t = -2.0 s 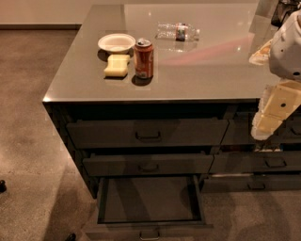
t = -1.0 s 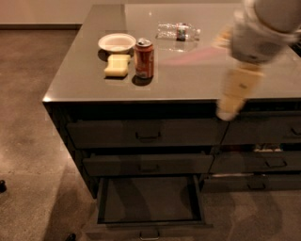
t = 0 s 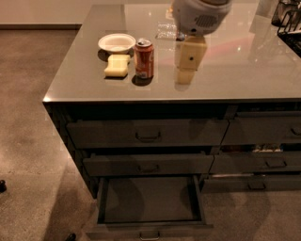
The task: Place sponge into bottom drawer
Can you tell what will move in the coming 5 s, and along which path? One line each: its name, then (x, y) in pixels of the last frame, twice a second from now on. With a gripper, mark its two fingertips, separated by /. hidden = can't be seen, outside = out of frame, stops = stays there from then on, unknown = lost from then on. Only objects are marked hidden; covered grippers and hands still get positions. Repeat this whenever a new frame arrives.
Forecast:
robot gripper with yellow fingers: (182, 88)/(168, 16) (150, 72)/(145, 8) (142, 70)/(141, 12) (139, 72)/(140, 17) (124, 77)/(126, 24) (115, 78)/(118, 29) (111, 76)/(115, 38) (111, 78)/(115, 44) (111, 82)/(116, 50) (111, 74)/(114, 60) (110, 69)/(112, 62)

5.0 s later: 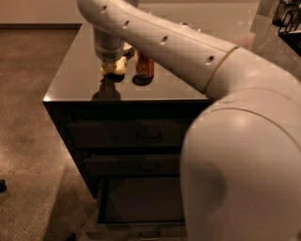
yellow sponge: (114, 65) (117, 57) (113, 46) (111, 50) (119, 82) (128, 122) (148, 140) (149, 148) (152, 169) (154, 179) (156, 190)
robot gripper with yellow fingers: (110, 69)/(112, 62) (113, 59)/(115, 52) (109, 50)/(111, 43) (107, 57)/(110, 48) (117, 88)/(121, 78) (128, 128)/(132, 119) (147, 148)/(151, 140) (148, 155)/(151, 148) (151, 174)/(154, 168) (153, 183)/(156, 178) (155, 193)/(158, 189)

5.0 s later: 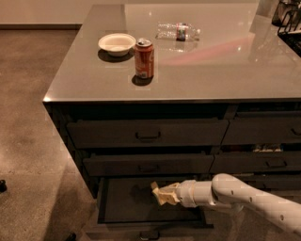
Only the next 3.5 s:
yellow sponge: (156, 190) (156, 193) (155, 195) (155, 191) (154, 189) (155, 189) (155, 191) (145, 198)
robot gripper with yellow fingers: (155, 193)/(158, 189) (156, 197)/(158, 193) (156, 200)/(158, 194) (155, 195)/(157, 190) (153, 193)/(156, 188) (154, 193)/(156, 188) (155, 194)/(157, 189) (152, 197)/(161, 187)

